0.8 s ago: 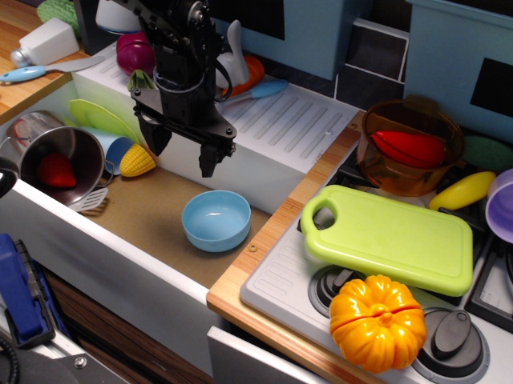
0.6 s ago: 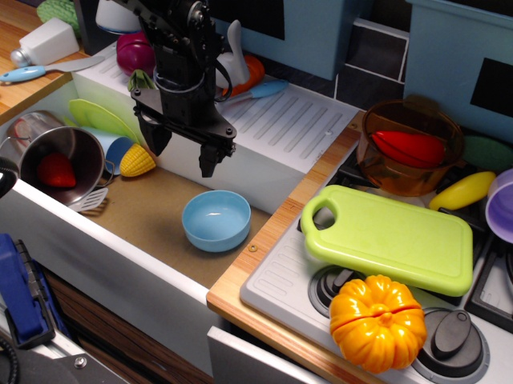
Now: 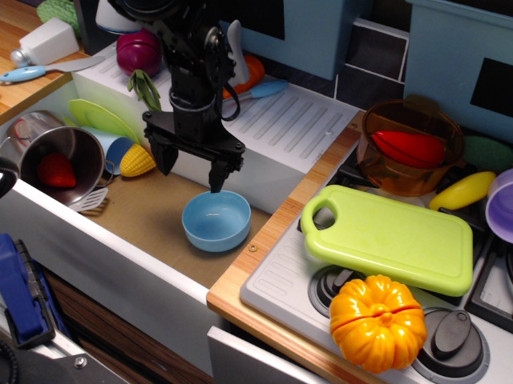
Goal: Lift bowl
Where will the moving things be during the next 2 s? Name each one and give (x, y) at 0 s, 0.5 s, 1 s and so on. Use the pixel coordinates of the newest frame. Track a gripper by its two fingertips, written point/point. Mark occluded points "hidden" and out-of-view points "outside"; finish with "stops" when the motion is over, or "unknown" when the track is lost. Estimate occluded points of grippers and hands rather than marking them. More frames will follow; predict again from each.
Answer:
light blue bowl: (216, 221) (217, 217) (221, 200) (225, 183) (228, 166)
black robot gripper: (166, 174)/(215, 192) (164, 196)/(209, 212) (172, 184)/(206, 196) (181, 172)/(202, 180) (190, 160)/(199, 164)

